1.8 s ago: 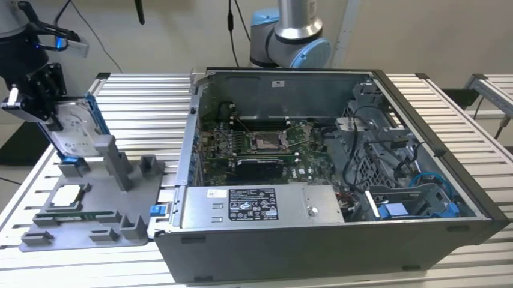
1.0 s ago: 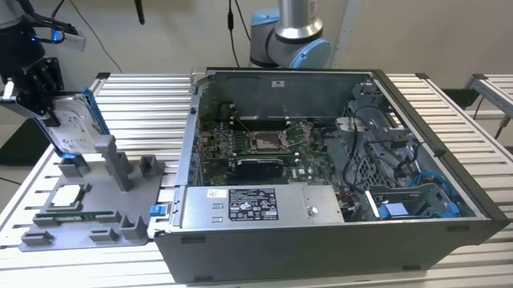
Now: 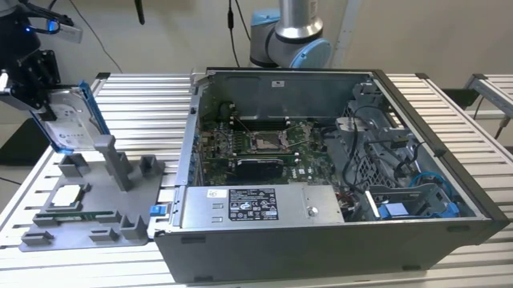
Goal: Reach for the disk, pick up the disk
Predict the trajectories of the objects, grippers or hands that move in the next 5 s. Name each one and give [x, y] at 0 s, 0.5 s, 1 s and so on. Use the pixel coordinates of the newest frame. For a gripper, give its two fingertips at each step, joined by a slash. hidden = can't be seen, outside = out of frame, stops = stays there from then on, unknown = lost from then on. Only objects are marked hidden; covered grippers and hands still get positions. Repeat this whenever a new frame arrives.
hard disk in blue caddy: [72, 119] [70, 116] [68, 111] [64, 105] [61, 100] [58, 94] [54, 88] [50, 79] [46, 69] [40, 59] [36, 49]
gripper: [62, 125]/[62, 125] [60, 122]/[60, 122] [57, 118]/[57, 118] [54, 113]/[54, 113] [50, 107]/[50, 107] [46, 101]/[46, 101] [42, 94]/[42, 94] [37, 86]/[37, 86] [30, 77]/[30, 77] [24, 67]/[24, 67] [17, 57]/[17, 57]

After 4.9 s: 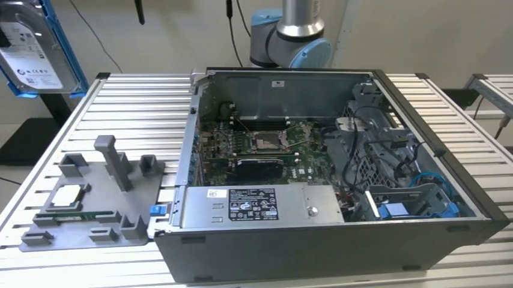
hard disk in blue caddy: [36, 50] [33, 46] [31, 41] [29, 37] [29, 37] [29, 37] [36, 37] [44, 37] [53, 37] [60, 37] [67, 37]
gripper: [19, 59]/[19, 59] [13, 49]/[13, 49] [9, 43]/[9, 43] [8, 43]/[8, 43] [8, 43]/[8, 43] [10, 42]/[10, 42] [18, 42]/[18, 42] [27, 42]/[27, 42] [36, 42]/[36, 42] [45, 42]/[45, 42] [53, 42]/[53, 42]

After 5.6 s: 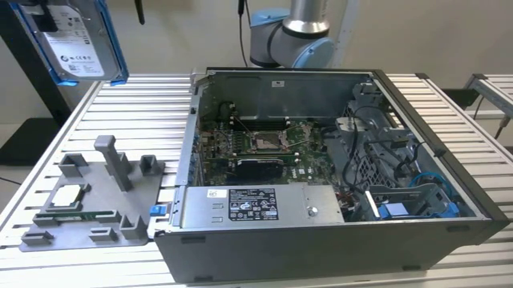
hard disk in blue caddy: [76, 37] [84, 37] [91, 37] [99, 37] [107, 37] [115, 37] [123, 37] [131, 37] [141, 38] [151, 39] [163, 39]
gripper: [63, 41]/[63, 41] [71, 41]/[71, 41] [80, 41]/[80, 41] [88, 41]/[88, 41] [97, 41]/[97, 41] [104, 41]/[104, 41] [112, 41]/[112, 41] [120, 40]/[120, 40] [130, 41]/[130, 41] [143, 43]/[143, 43] [158, 45]/[158, 45]

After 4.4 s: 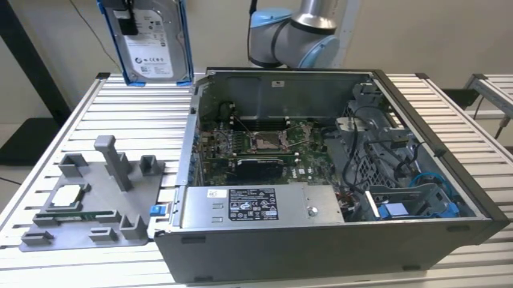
hard disk in blue caddy: [149, 38] [161, 39] [173, 40] [184, 40] [197, 41] [210, 41] [222, 41] [233, 41] [241, 41] [250, 41] [257, 41]
gripper: [140, 43]/[140, 43] [154, 45]/[154, 45] [168, 45]/[168, 45] [177, 45]/[177, 45] [187, 45]/[187, 45] [196, 45]/[196, 45] [205, 44]/[205, 44] [221, 44]/[221, 44] [229, 44]/[229, 44] [237, 44]/[237, 44] [245, 44]/[245, 44]

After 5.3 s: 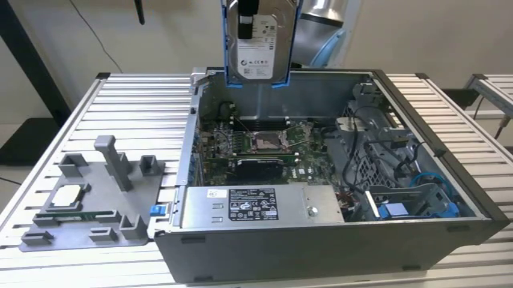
hard disk in blue caddy: [261, 41] [270, 41] [279, 41] [288, 41] [295, 41] [302, 41] [309, 41] [316, 41] [322, 41] [328, 41] [336, 41]
gripper: [250, 44]/[250, 44] [257, 43]/[257, 43] [265, 43]/[265, 43] [273, 43]/[273, 43] [280, 43]/[280, 43] [288, 43]/[288, 43] [295, 43]/[295, 43] [302, 42]/[302, 42] [309, 42]/[309, 42] [316, 42]/[316, 42] [323, 42]/[323, 42]

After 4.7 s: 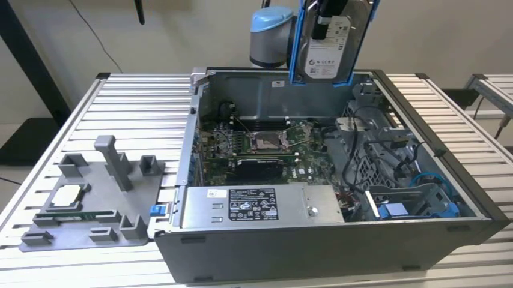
hard disk in blue caddy: [331, 41] [339, 41] [347, 41] [354, 41] [358, 41] [359, 41] [359, 41] [360, 41] [361, 41] [365, 41] [366, 41]
gripper: [319, 42]/[319, 42] [326, 42]/[326, 42] [332, 42]/[332, 42] [338, 41]/[338, 41] [342, 41]/[342, 41] [343, 41]/[343, 41] [343, 41]/[343, 41] [344, 41]/[344, 41] [346, 41]/[346, 41] [349, 41]/[349, 41] [351, 41]/[351, 41]

